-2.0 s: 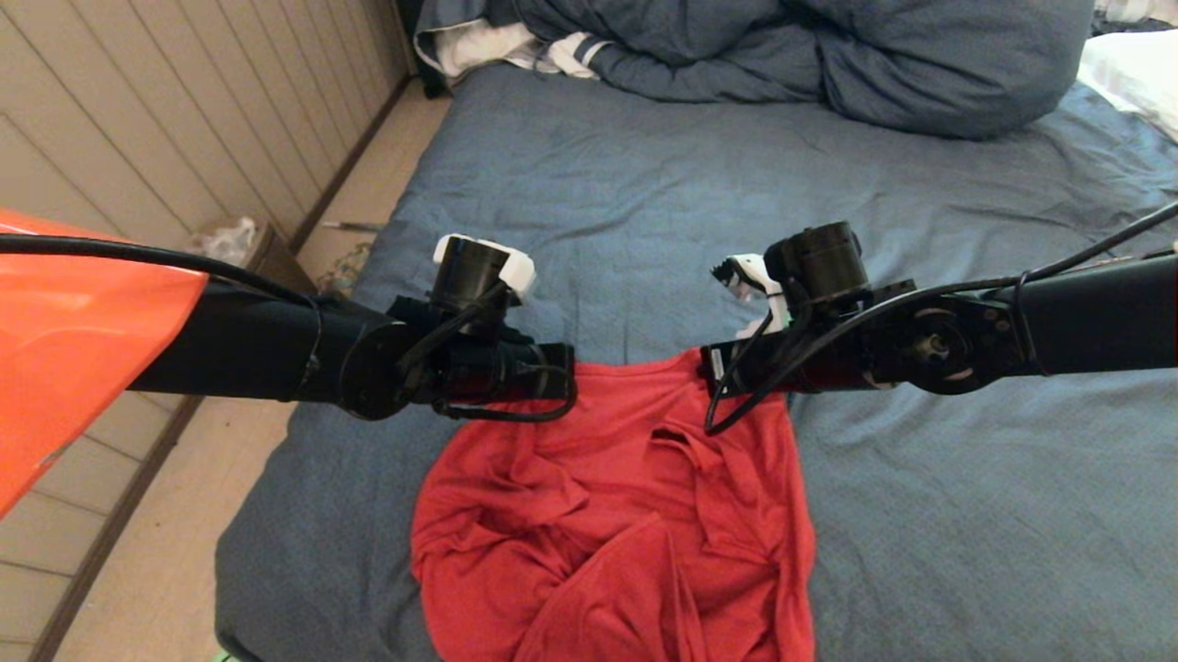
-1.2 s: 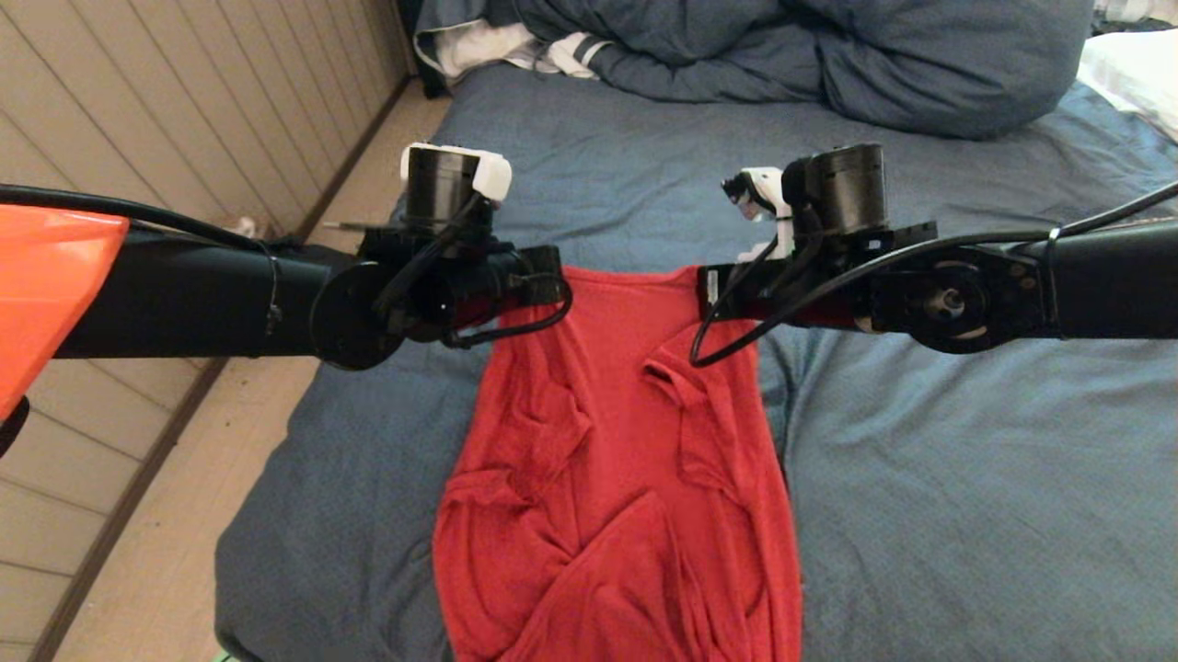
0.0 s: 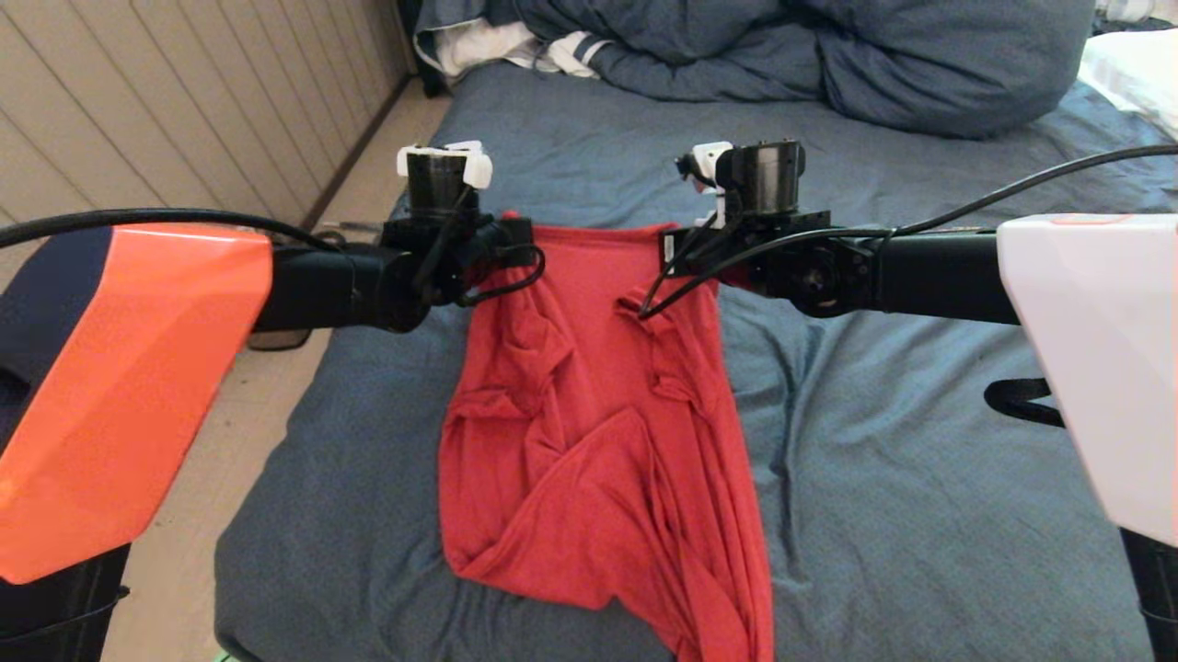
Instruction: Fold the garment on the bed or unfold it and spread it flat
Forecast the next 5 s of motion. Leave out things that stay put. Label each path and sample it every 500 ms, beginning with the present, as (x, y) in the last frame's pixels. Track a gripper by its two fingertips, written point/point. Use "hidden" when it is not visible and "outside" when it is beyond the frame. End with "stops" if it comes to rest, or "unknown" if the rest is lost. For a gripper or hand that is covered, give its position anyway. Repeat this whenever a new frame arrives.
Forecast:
robot's left gripper: (501, 232)/(502, 232) (485, 251)/(524, 251) (473, 245)/(530, 244) (428, 181)/(429, 180) (367, 234)/(369, 234) (385, 343)/(386, 343) (389, 360)/(391, 360) (393, 368)/(394, 367) stops
robot's right gripper: (680, 236)/(682, 236) (663, 249)/(700, 243) (657, 247)/(709, 238) (727, 188)/(729, 188) (728, 238)/(731, 238) (672, 308)/(697, 304) (626, 323)/(685, 309) (622, 329)/(681, 310) (654, 315)/(657, 314) (694, 273)/(697, 272) (760, 261)/(763, 261)

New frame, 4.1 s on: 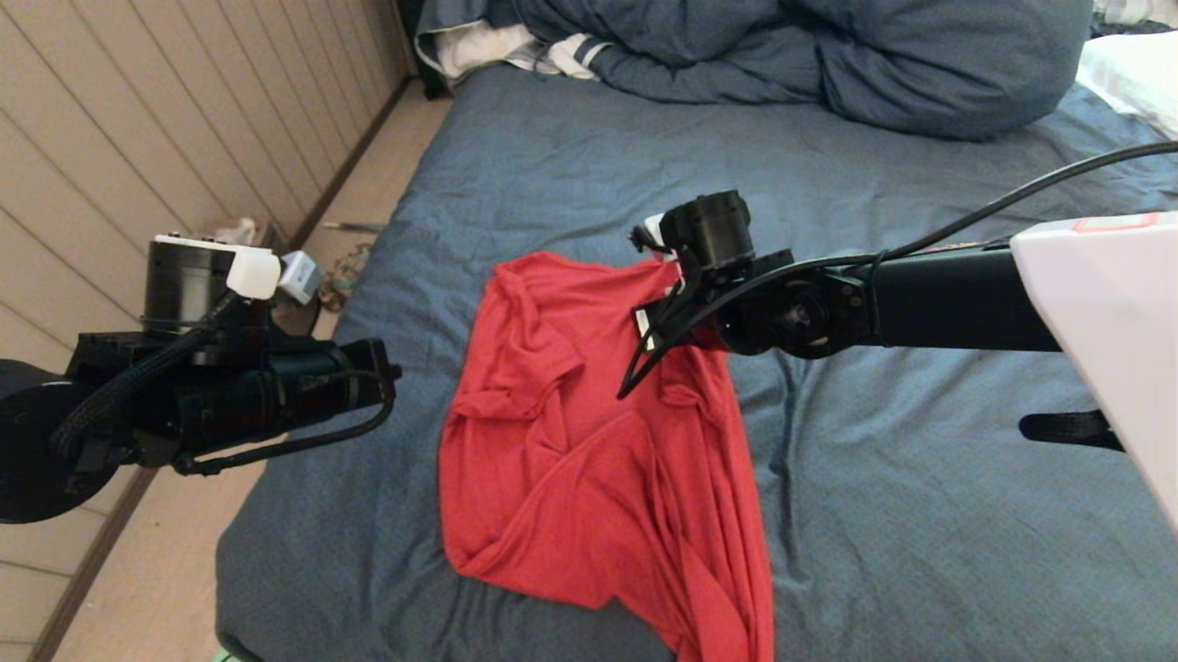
robot's left gripper: (395, 372)/(397, 371) (395, 370)/(396, 369) (394, 371)/(396, 371) (397, 373)/(398, 373) (402, 377)/(403, 376) (405, 375)/(406, 375) (407, 382)/(408, 381) (407, 386)/(408, 385) (409, 388)/(410, 387) (417, 395)/(418, 395) (420, 398)/(422, 398)
robot's right gripper: (656, 312)/(658, 312) (712, 265)/(714, 265) (771, 275)/(773, 275) (824, 311)/(847, 308) (824, 311)/(892, 305) (822, 302)/(828, 301) (772, 338)/(775, 338) (739, 348)/(742, 348) (728, 363)/(731, 363) (760, 383)/(763, 383) (830, 394)/(833, 394)

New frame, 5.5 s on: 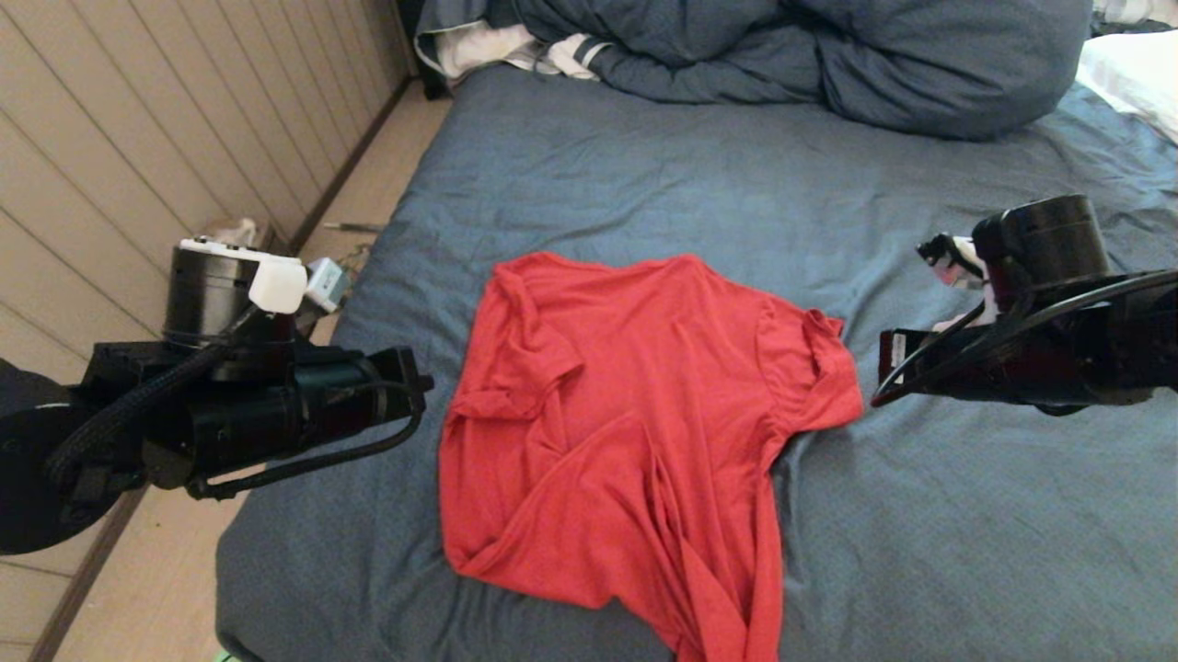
red t-shirt: (631, 440) (631, 440) (631, 440) (631, 440) (631, 440) (626, 437) (616, 432) (611, 429) stops
robot's left gripper: (430, 384)/(431, 383) (514, 336)/(516, 336) (555, 354)/(605, 357) (541, 369)/(605, 379) (568, 366)/(569, 366) (484, 316)/(486, 316) (371, 312)/(372, 312) (336, 300)/(338, 300) (316, 298)/(336, 294) (280, 301)/(343, 286) (337, 294)/(420, 280)
robot's right gripper: (880, 368)/(883, 369) (876, 290)/(879, 291) (835, 272)/(838, 273) (820, 274)/(822, 274) stops

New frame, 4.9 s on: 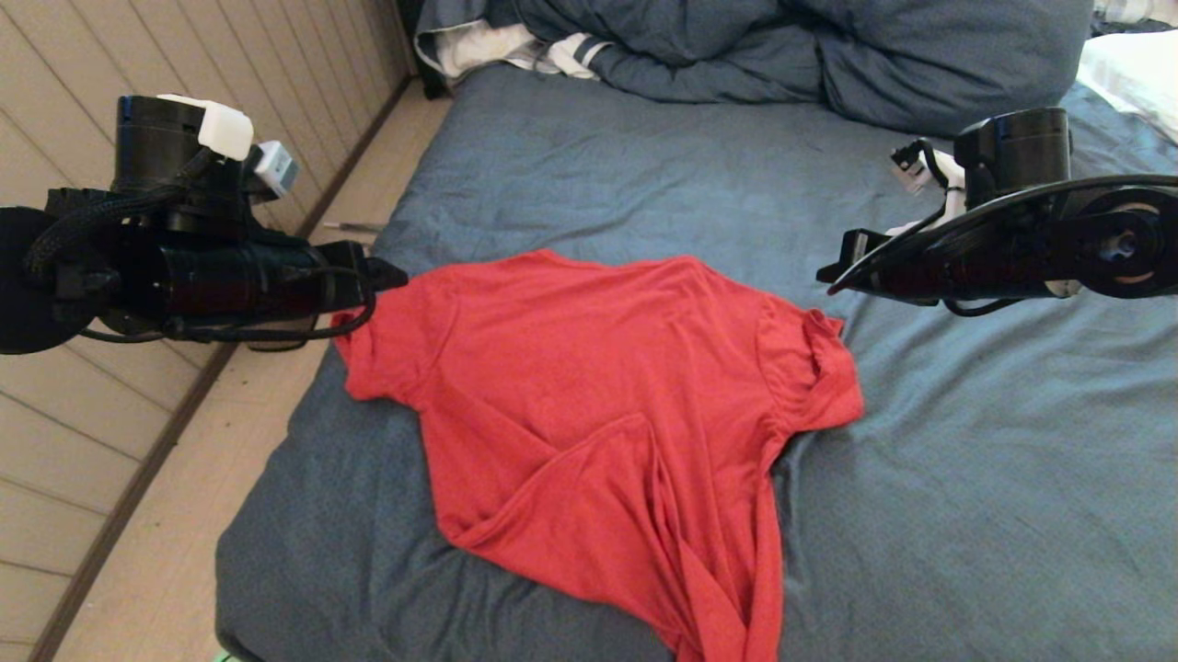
red t-shirt: (606, 428) (606, 428) (606, 428) (606, 428) (606, 428) (606, 429) (605, 433) (603, 438) (601, 447) (599, 452) (598, 457)
robot's left gripper: (324, 292)/(405, 278) (436, 310)/(489, 306) (579, 388)/(581, 388) (613, 435)/(658, 447) (607, 436)/(684, 457) (625, 441)/(657, 450) (613, 448)/(614, 449) (572, 518)/(574, 519) (527, 636)/(529, 637) outside outside

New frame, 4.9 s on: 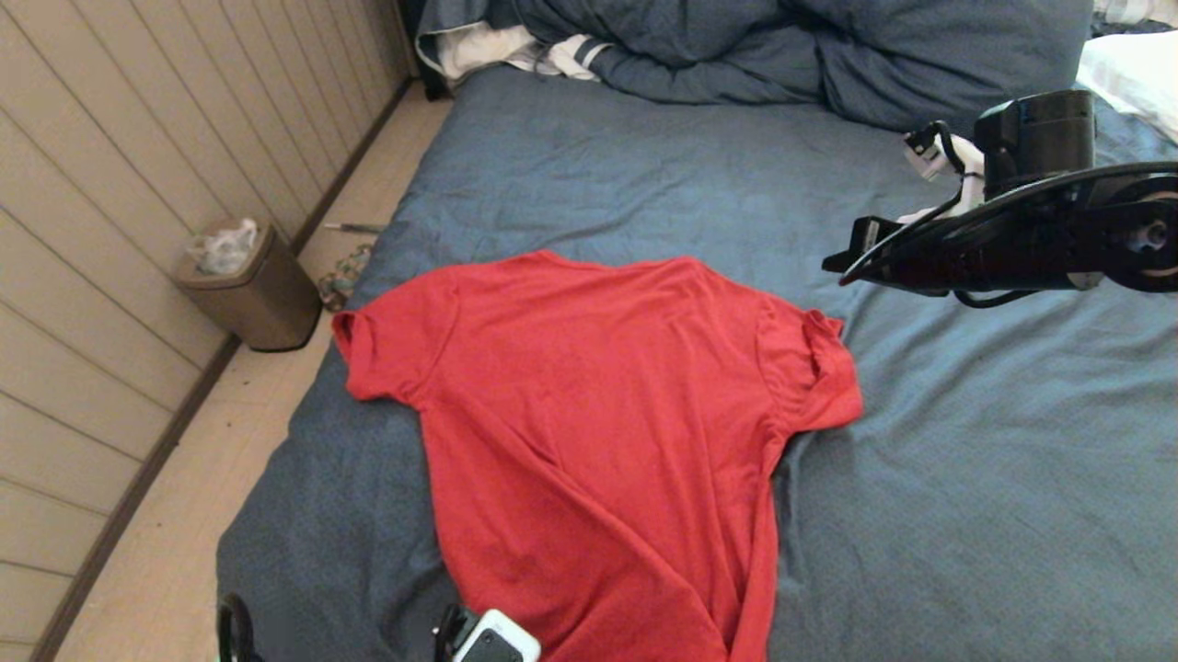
robot's left gripper: outside outside outside (436, 645)/(437, 646) (429, 606)/(430, 606) (411, 569)/(422, 572) (369, 586)/(437, 615) (334, 565)/(432, 603) (265, 496)/(374, 516) (365, 446)/(369, 446) (427, 455)/(428, 455)
robot's right gripper: (820, 262)/(823, 262) (821, 260)/(824, 260) (819, 263)/(822, 263) (820, 263)/(822, 264) (819, 265)/(822, 266) (819, 264)/(822, 265) (819, 264)/(822, 265) (819, 265)/(821, 266) (817, 268)/(819, 268) (795, 304)/(797, 304) (740, 411)/(742, 411)

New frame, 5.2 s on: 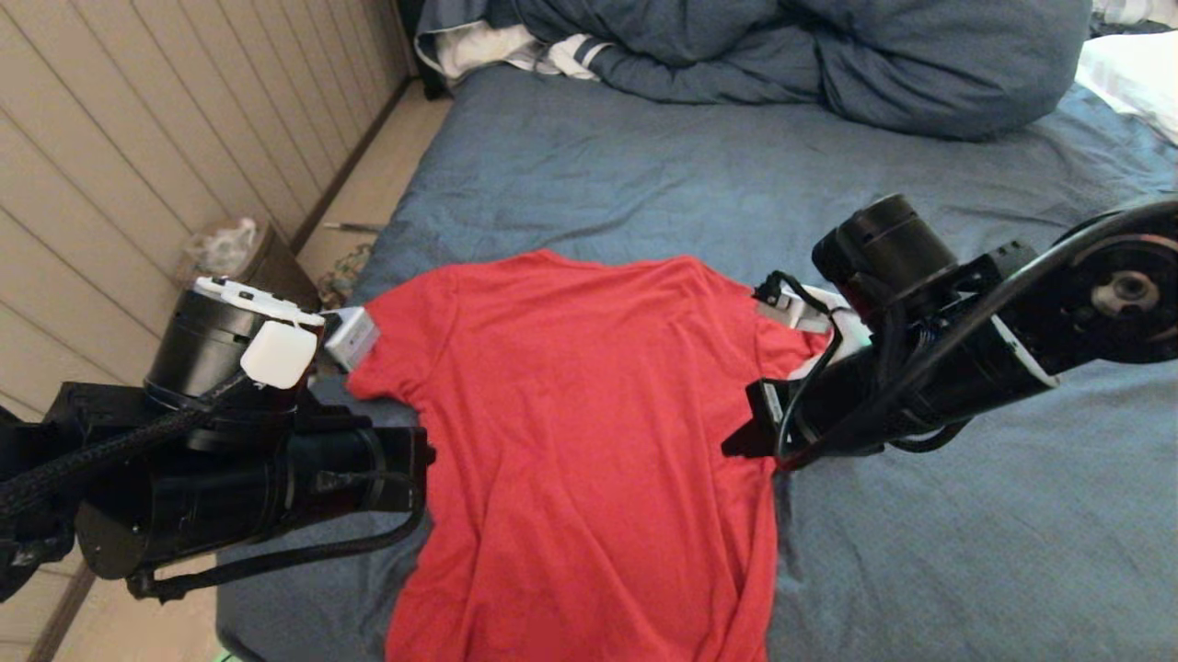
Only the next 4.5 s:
red t-shirt: (593, 462) (593, 462) (593, 462) (593, 462) (593, 462) (596, 462) (616, 463) stops
robot's right gripper: (724, 452)/(743, 451) (733, 515)/(797, 505) (734, 559)/(815, 543) (718, 555)/(804, 537) (721, 546)/(778, 534) (767, 528)/(770, 528) (836, 473)/(838, 473) (865, 461)/(867, 461) (844, 475)/(887, 470) (839, 493)/(912, 483)

